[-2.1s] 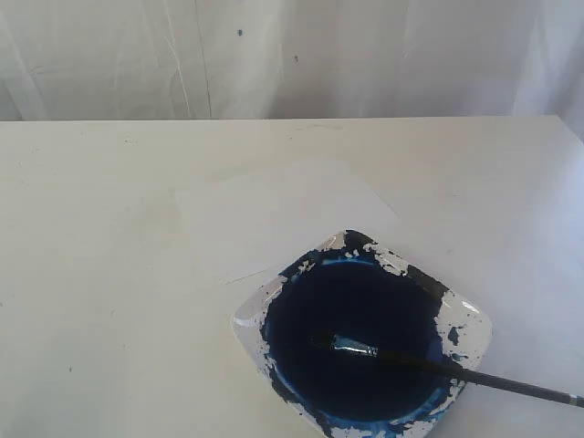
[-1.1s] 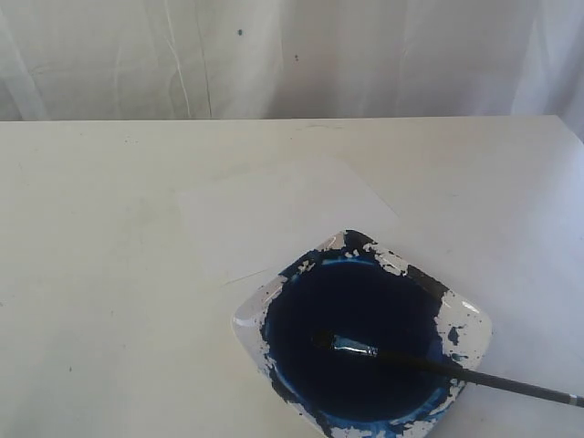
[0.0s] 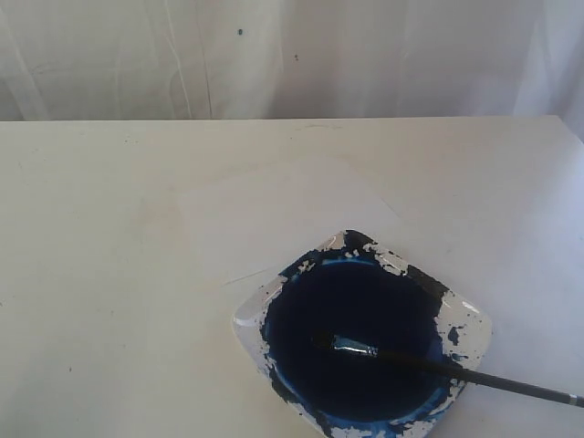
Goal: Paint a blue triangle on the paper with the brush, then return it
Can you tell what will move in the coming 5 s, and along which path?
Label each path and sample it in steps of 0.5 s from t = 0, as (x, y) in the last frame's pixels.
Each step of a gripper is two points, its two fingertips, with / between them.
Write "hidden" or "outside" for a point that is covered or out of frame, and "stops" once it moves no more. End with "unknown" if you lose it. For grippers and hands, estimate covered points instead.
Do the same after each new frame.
robot's left gripper: outside outside outside outside (128, 94)/(130, 93) (239, 120)/(239, 118) (220, 128)/(221, 127) (241, 133)/(242, 132) (266, 136)/(268, 135) (262, 147)/(264, 145) (261, 154)/(263, 153)

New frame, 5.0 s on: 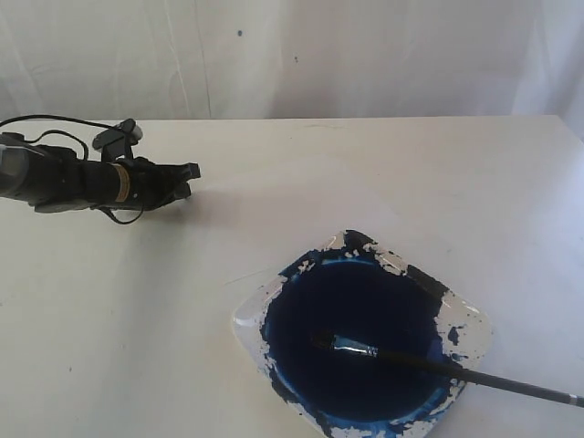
robot's right gripper: outside outside outside outside outside outside outside (503, 356)/(557, 408) (499, 373)/(547, 423) (527, 358)/(572, 409) (557, 354)/outside

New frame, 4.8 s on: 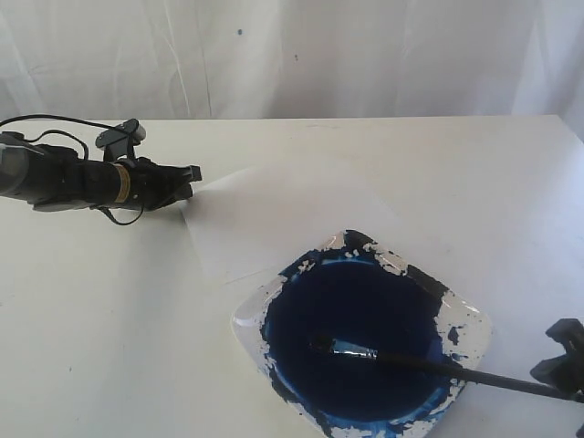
black paintbrush: (463, 374) (463, 374) (463, 374) (463, 373) (463, 372) (464, 371) (470, 391) (493, 371) (493, 293) (500, 227) (513, 193)
robot's right gripper: (541, 373)/(580, 426) (559, 354)/outside (562, 370)/outside (568, 374)/outside (564, 358)/(582, 404) (542, 370)/(561, 408) (539, 358)/(547, 374) (558, 334)/(564, 346) (543, 208)/(550, 217) (524, 155)/(534, 159) (536, 121)/(546, 125)

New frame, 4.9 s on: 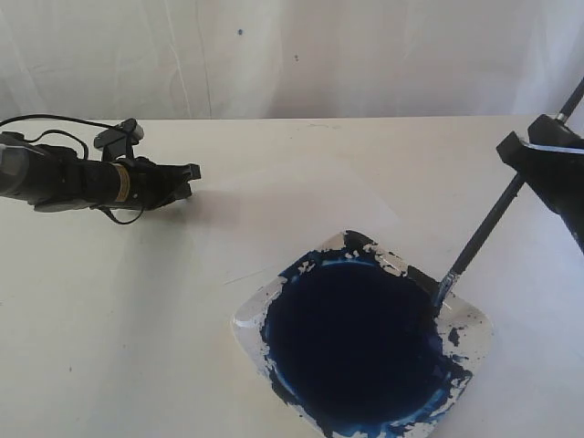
black paintbrush: (512, 192) (519, 199) (525, 201) (514, 162) (417, 95) (351, 98) (371, 93) (336, 109) (300, 125) (307, 119) (314, 113)
white dish of blue paint: (362, 340) (370, 340) (377, 340) stops
robot's right gripper: (537, 122)/(546, 126) (537, 130)/(548, 132) (534, 133)/(545, 134) (536, 85)/(546, 89) outside/(462, 3) (379, 35)/(382, 40) (400, 37)/(402, 43) (330, 58)/(333, 63) (313, 64)/(317, 67) (313, 69)/(318, 72) (321, 55)/(327, 57)

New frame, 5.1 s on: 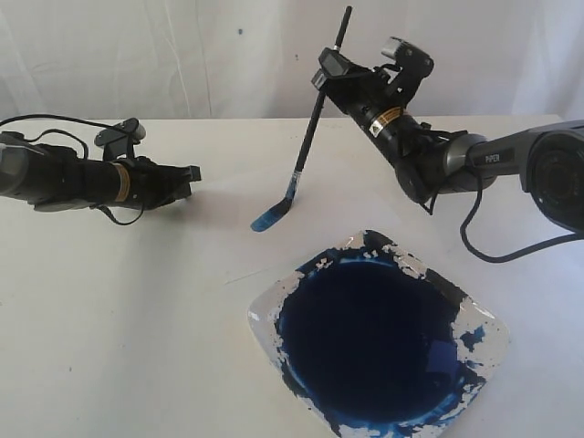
black paintbrush: (316, 112) (327, 105) (353, 96) (368, 95) (357, 105) (344, 121) (334, 138) (331, 139) (328, 118) (304, 114) (302, 112)
robot's right gripper: (326, 52)/(331, 54) (332, 48)/(337, 49) (368, 39)/(373, 40) (384, 34)/(388, 36) (364, 46)/(368, 47) (340, 67)/(344, 68) (329, 81)/(332, 84) (327, 81)/(330, 83) (333, 51)/(336, 54) (311, 48)/(315, 50) (308, 50)/(312, 52)

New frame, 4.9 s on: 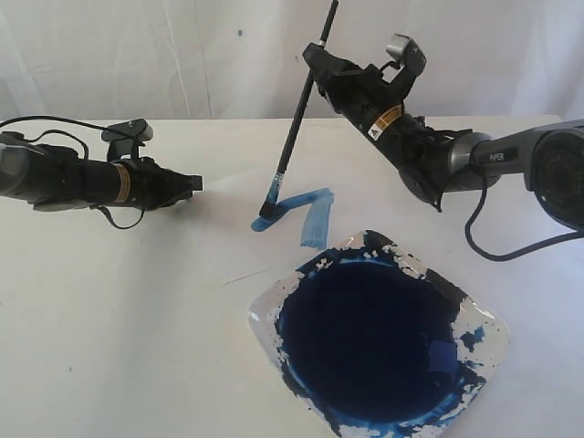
black paintbrush: (301, 109) (304, 122) (306, 128) (303, 129) (306, 130) (309, 132) (312, 133) (315, 134) (317, 135) (328, 129) (341, 123)
robot's right gripper: (310, 47)/(314, 49) (306, 65)/(311, 67) (307, 76)/(311, 78) (303, 78)/(308, 80) (308, 86)/(313, 88) (313, 86)/(319, 87) (318, 90)/(325, 90) (317, 87)/(324, 87) (324, 92)/(332, 91) (335, 83)/(343, 82) (340, 86)/(347, 85)

